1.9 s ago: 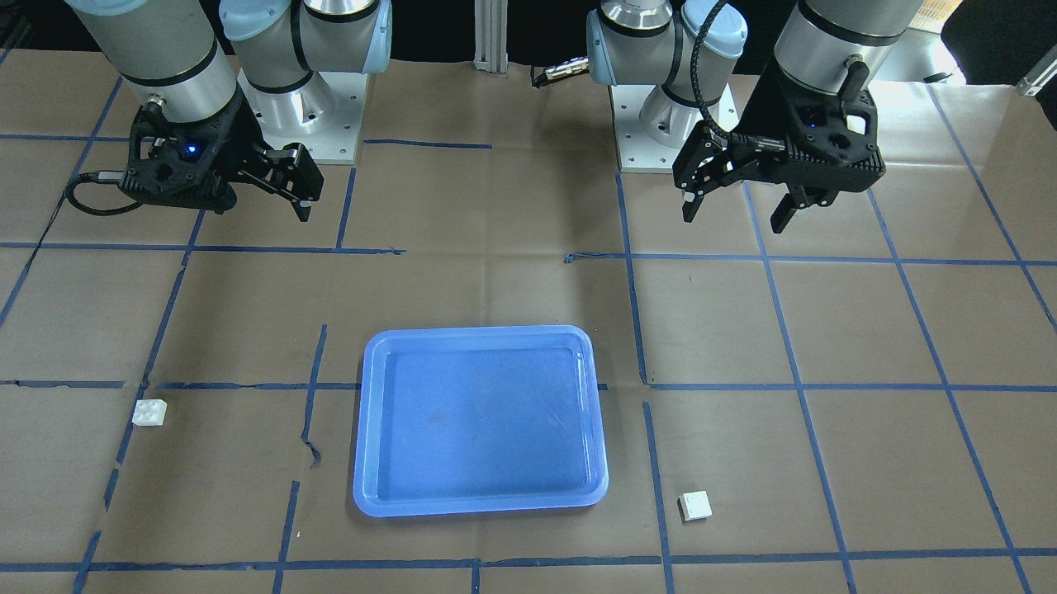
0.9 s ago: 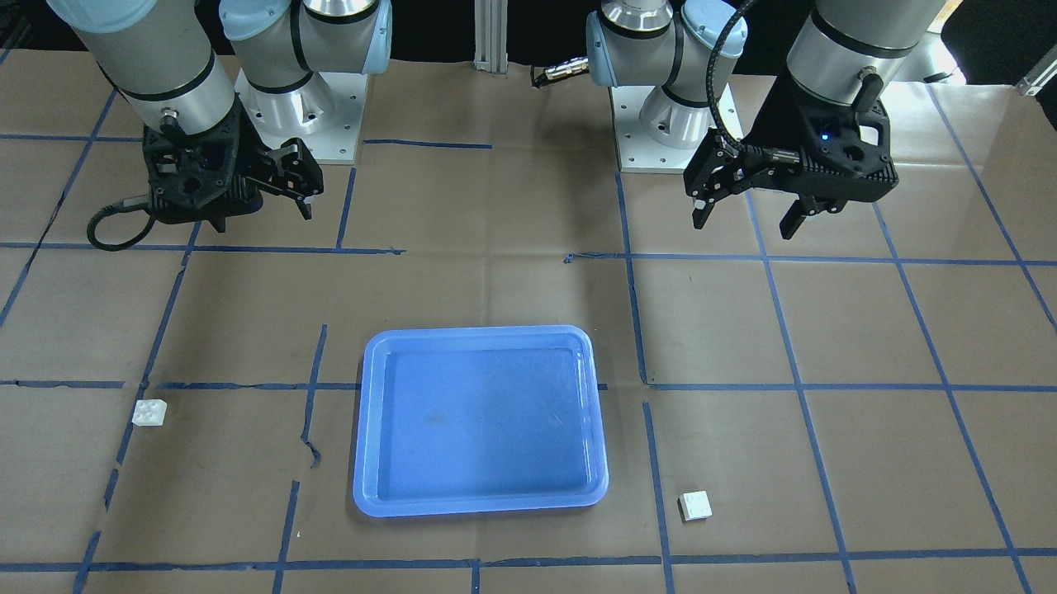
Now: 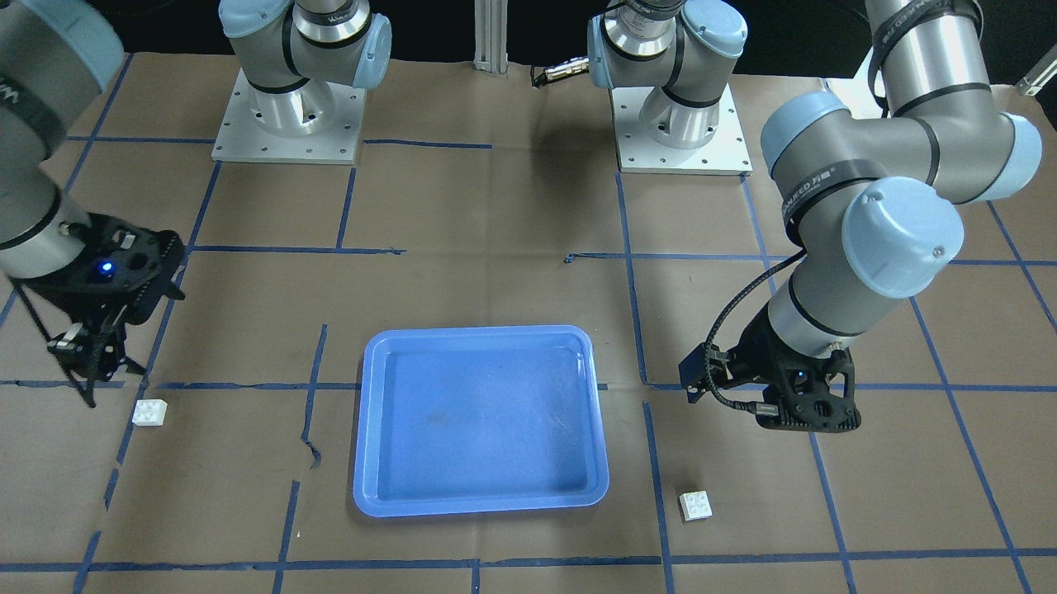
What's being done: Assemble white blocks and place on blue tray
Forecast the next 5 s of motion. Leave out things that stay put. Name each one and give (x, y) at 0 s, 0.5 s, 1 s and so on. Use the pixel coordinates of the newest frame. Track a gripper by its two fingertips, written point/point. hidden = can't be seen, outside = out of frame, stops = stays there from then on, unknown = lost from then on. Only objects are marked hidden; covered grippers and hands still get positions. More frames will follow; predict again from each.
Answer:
small white block: (150, 412) (150, 412) (150, 412) (150, 412) (150, 412) (146, 414) (139, 417) (140, 416) (171, 402) (202, 388) (239, 377)
small white block: (695, 505) (699, 507) (703, 508) (707, 510) (695, 490) (637, 461) (567, 432) (509, 407) (505, 406) stops
robot's left gripper: (762, 395)/(692, 390) (745, 459)/(682, 462) (735, 499)/(675, 503) (716, 506)/(687, 507) (707, 496)/(683, 492) (624, 466)/(604, 449) (533, 428)/(527, 406) (501, 418)/(501, 396) (495, 419)/(495, 394) (499, 430)/(499, 374) (557, 379)/(548, 316)
robot's right gripper: (182, 298)/(142, 365) (101, 376)/(78, 449) (129, 389)/(113, 455) (145, 393)/(133, 454) (148, 392)/(138, 448) (148, 409)/(144, 435) (130, 412)/(124, 436) (150, 401)/(141, 427) (196, 369)/(189, 394) (204, 366)/(197, 391) (245, 364)/(240, 390)

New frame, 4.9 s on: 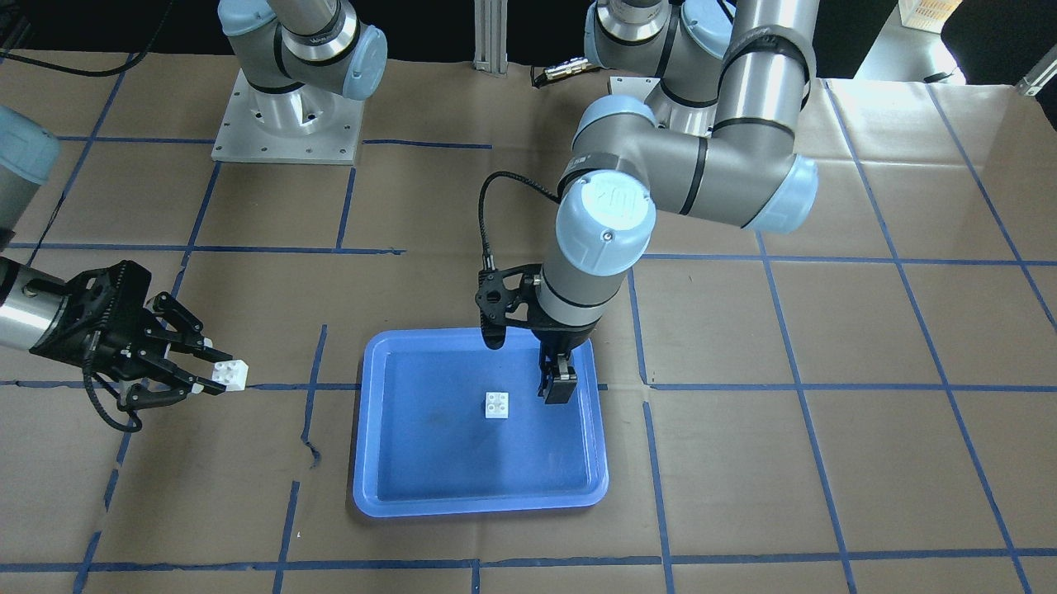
small white block: (230, 376) (303, 384) (377, 391) (451, 399) (471, 402) stops
robot's left gripper: (548, 388)/(541, 326) (614, 310)/(595, 246) (659, 278)/(615, 221) (719, 236)/(641, 211) (728, 211)/(648, 213) stops
robot's right gripper: (235, 364)/(230, 389) (348, 369)/(346, 393) (446, 379)/(445, 402) (459, 391)/(457, 413) (470, 392)/(468, 413) stops

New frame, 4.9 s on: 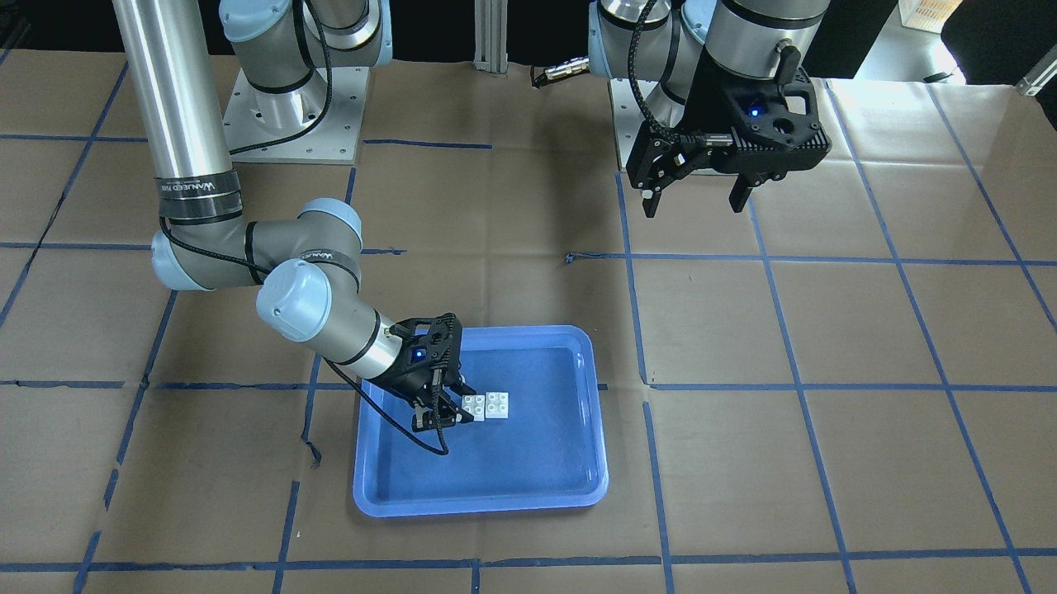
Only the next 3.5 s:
robot's right gripper: (473, 397)/(471, 418) (473, 397)/(471, 419) (473, 393)/(471, 422) (478, 388)/(475, 422) (476, 374)/(467, 431) (454, 347)/(423, 406) (381, 310)/(314, 348) (323, 241)/(239, 250)

